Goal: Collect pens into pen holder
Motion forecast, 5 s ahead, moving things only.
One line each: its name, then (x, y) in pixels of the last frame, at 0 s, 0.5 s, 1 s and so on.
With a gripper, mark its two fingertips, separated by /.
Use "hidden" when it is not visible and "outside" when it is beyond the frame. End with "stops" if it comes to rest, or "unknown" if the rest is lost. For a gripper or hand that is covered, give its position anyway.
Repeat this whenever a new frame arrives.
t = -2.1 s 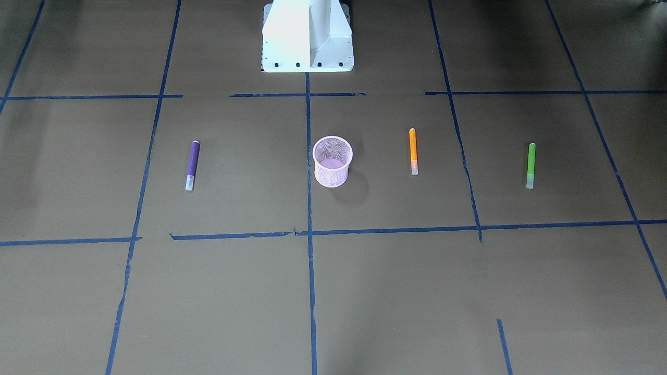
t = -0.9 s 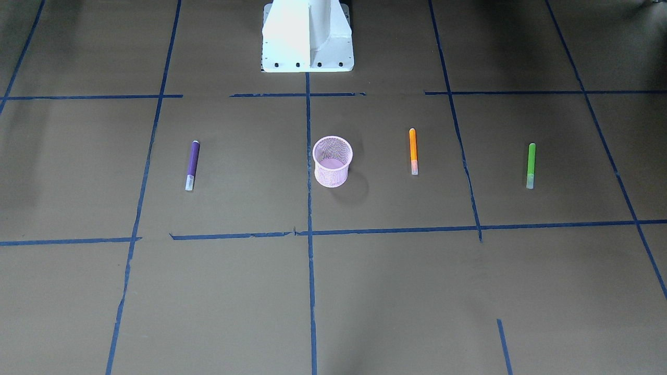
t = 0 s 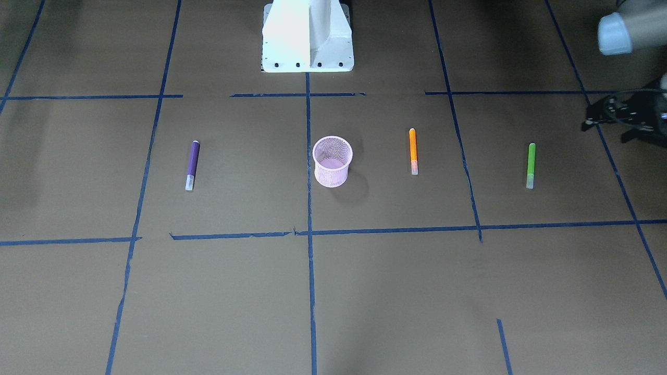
green pen: (530, 166) (530, 166) (530, 166) (529, 166) (527, 166) (521, 166) (491, 170) (460, 172) (406, 163) (353, 154) (333, 152)
robot's left gripper: (623, 139)/(586, 128) (571, 168)/(536, 155) (555, 175)/(523, 163) (543, 173)/(519, 163) (534, 167)/(524, 163) (527, 166)/(521, 163) (508, 166)/(501, 164) (464, 175)/(456, 172) (398, 175)/(390, 172) (342, 159)/(335, 156) (332, 152)/(325, 149)

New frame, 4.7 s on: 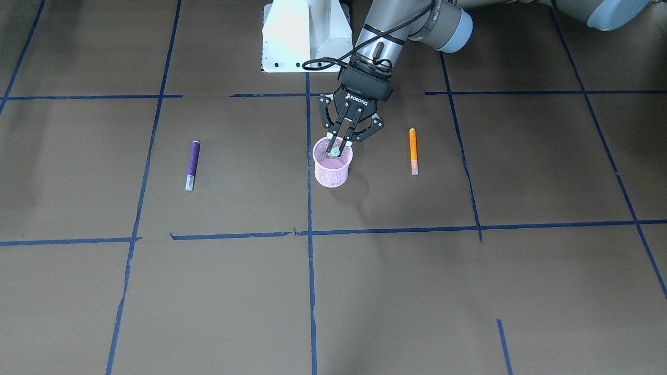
robot's left gripper: (337, 155)/(329, 152) (333, 154)/(326, 151) (338, 155)/(322, 149) (350, 154)/(313, 138) (385, 168)/(346, 154) (422, 174)/(384, 162) (432, 175)/(394, 165) stops

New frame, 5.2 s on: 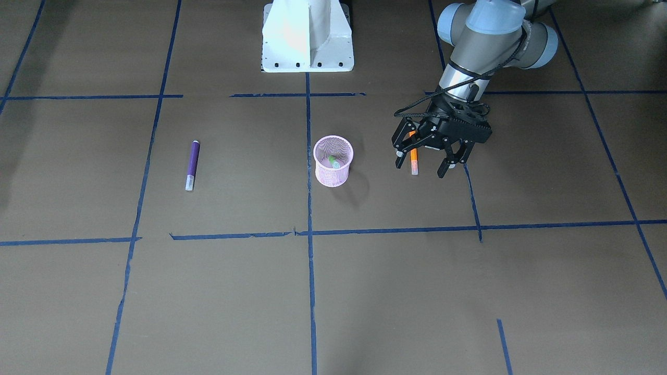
yellow pen: hidden hidden hidden hidden hidden (248, 184) (283, 168) (325, 148) (333, 158) stops
robot's left gripper: (437, 176)/(398, 167) (437, 176)/(398, 167) (440, 176)/(402, 167) (442, 176)/(404, 168) (442, 177)/(404, 169) (442, 179)/(404, 171) (441, 183)/(404, 175) (441, 184)/(403, 177) (441, 183)/(404, 176) (439, 175)/(403, 169) (438, 161)/(403, 153)
robot's right gripper: outside outside outside outside (107, 218)/(99, 223) (231, 191)/(223, 196) (306, 162)/(298, 166) (329, 146)/(322, 150) (331, 145)/(323, 150) (339, 134)/(305, 154) (326, 138)/(288, 160)

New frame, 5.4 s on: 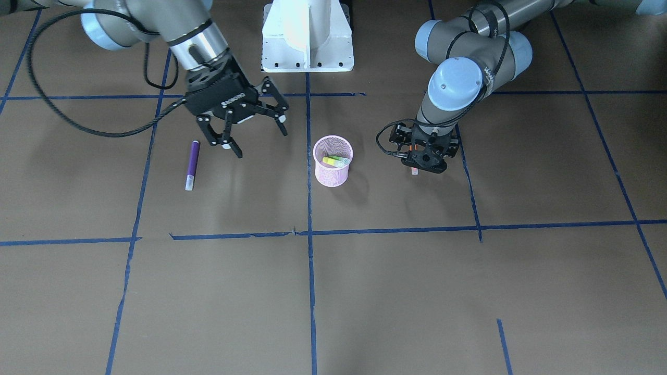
orange pen: (414, 151) (414, 151) (414, 151) (414, 151) (414, 151) (414, 151) (414, 148) (402, 146) (373, 146) (343, 147) (331, 149)
robot's left gripper: (434, 156)/(400, 147) (434, 158)/(400, 150) (435, 163)/(401, 156) (429, 162)/(401, 157) (425, 161)/(405, 157) (421, 160)/(407, 157) (416, 157)/(410, 156) (408, 154)/(401, 153) (381, 155)/(373, 153) (348, 156)/(340, 154) (336, 150)/(329, 148)
robot's right gripper: (286, 135)/(245, 155) (247, 132)/(206, 151) (245, 131)/(204, 151) (242, 131)/(201, 150) (237, 129)/(196, 148) (237, 127)/(196, 147) (237, 127)/(196, 146) (236, 125)/(195, 145) (230, 127)/(188, 146) (224, 131)/(182, 149) (219, 134)/(177, 152)

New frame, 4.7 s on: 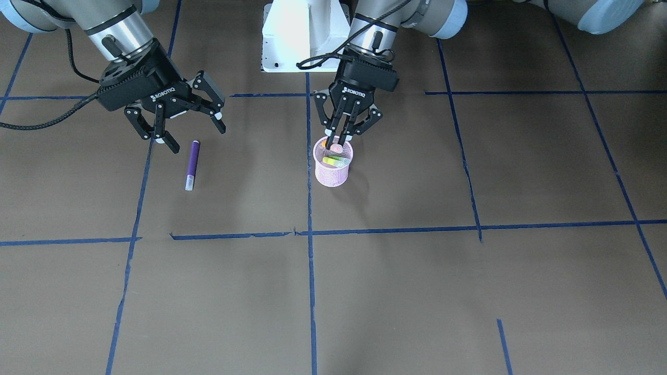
robot's left gripper: (337, 151)/(329, 149) (337, 151)/(330, 149) (342, 152)/(335, 151) (353, 148)/(321, 140) (363, 137)/(323, 125) (396, 153)/(356, 143) (416, 161)/(375, 152) (418, 160)/(377, 151) stops
robot's right gripper: (223, 132)/(180, 151) (219, 135)/(176, 153) (217, 137)/(175, 154) (212, 143)/(169, 159) (201, 164)/(159, 172) (196, 173)/(157, 178) (196, 175)/(161, 181) (206, 169)/(174, 175) (209, 167)/(180, 169) (201, 168)/(184, 169) (196, 168)/(189, 168)

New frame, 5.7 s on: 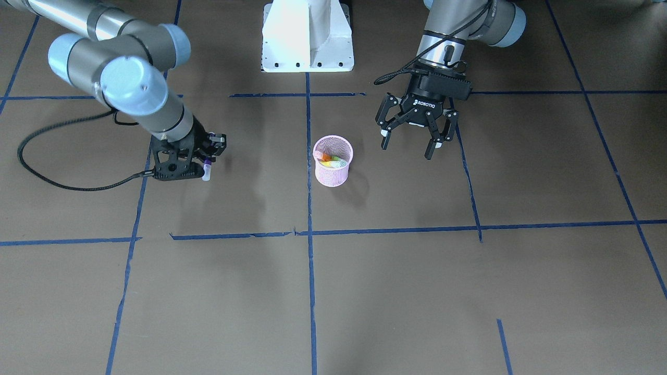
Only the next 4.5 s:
purple pen: (208, 159) (250, 141) (291, 122) (313, 119) (320, 126) (325, 138) (326, 155) stops
robot's left gripper: (425, 158)/(384, 149) (425, 158)/(385, 149) (436, 158)/(397, 148) (442, 159)/(402, 148) (442, 159)/(403, 149) (442, 160)/(403, 149) (442, 160)/(403, 149) (463, 173)/(422, 162) (545, 198)/(501, 188) (645, 207)/(598, 198)
robot's right gripper: (215, 158)/(208, 159) (261, 138)/(253, 140) (308, 125)/(300, 127) (322, 120)/(315, 122) (329, 130)/(321, 133) (334, 136)/(326, 138) (341, 139)/(327, 143) (355, 122)/(315, 135) (305, 140)/(263, 155) (189, 186)/(144, 198)

